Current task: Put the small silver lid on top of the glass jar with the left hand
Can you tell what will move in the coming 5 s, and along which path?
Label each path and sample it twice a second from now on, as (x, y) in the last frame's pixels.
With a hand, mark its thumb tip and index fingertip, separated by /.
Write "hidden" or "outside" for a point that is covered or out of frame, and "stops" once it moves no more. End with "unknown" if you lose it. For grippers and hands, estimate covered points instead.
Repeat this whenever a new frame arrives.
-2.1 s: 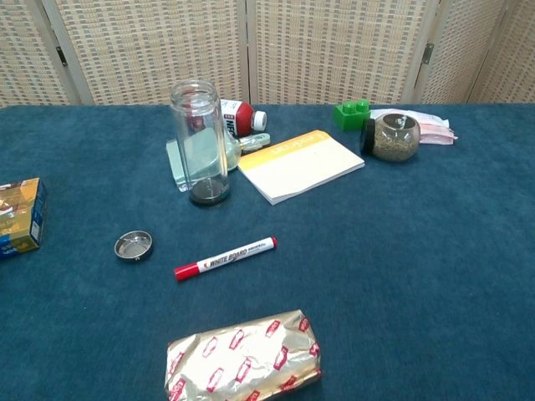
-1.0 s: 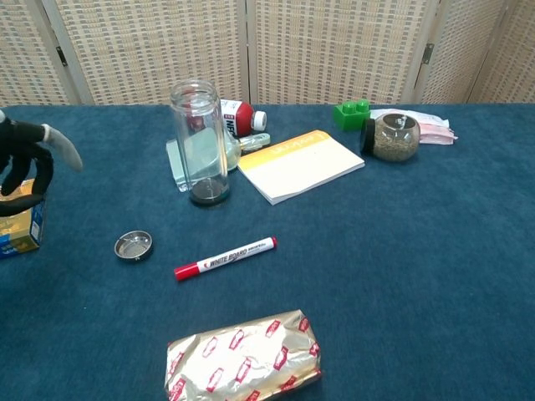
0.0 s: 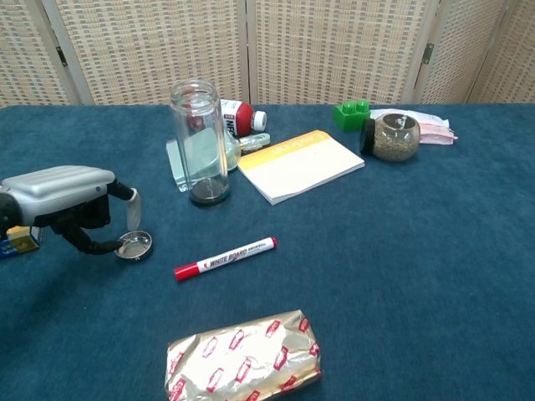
small silver lid: (134, 246) (134, 246) (134, 246) (135, 246) (131, 213) (132, 137) (152, 92) (180, 79) (189, 85) (191, 89) (194, 95)
left robot hand: (122, 243)/(133, 231) (124, 248)/(129, 239) (128, 244)/(129, 240) (132, 240)/(132, 238) (128, 204)/(128, 200) (130, 123)/(130, 120) (151, 76)/(150, 74) (181, 63)/(180, 61) (186, 70)/(185, 67) (183, 76)/(182, 72) (181, 79)/(186, 78)

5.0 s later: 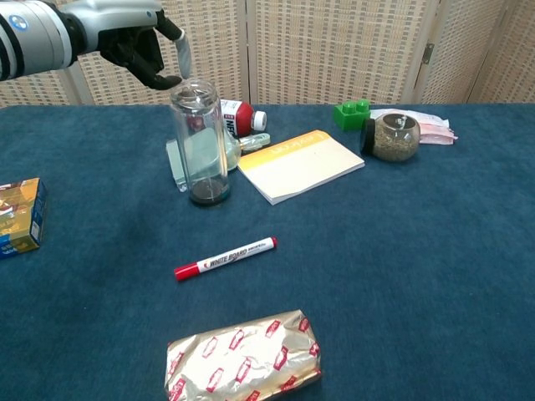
left robot hand: (181, 79)/(186, 78) (157, 60)/(166, 57) (135, 72)/(150, 67) (155, 93)/(179, 89) (160, 95)/(185, 94) (163, 99)/(185, 95) (161, 106)/(181, 101) (161, 110)/(180, 104) (130, 95)/(150, 89) (77, 69)/(100, 62) outside

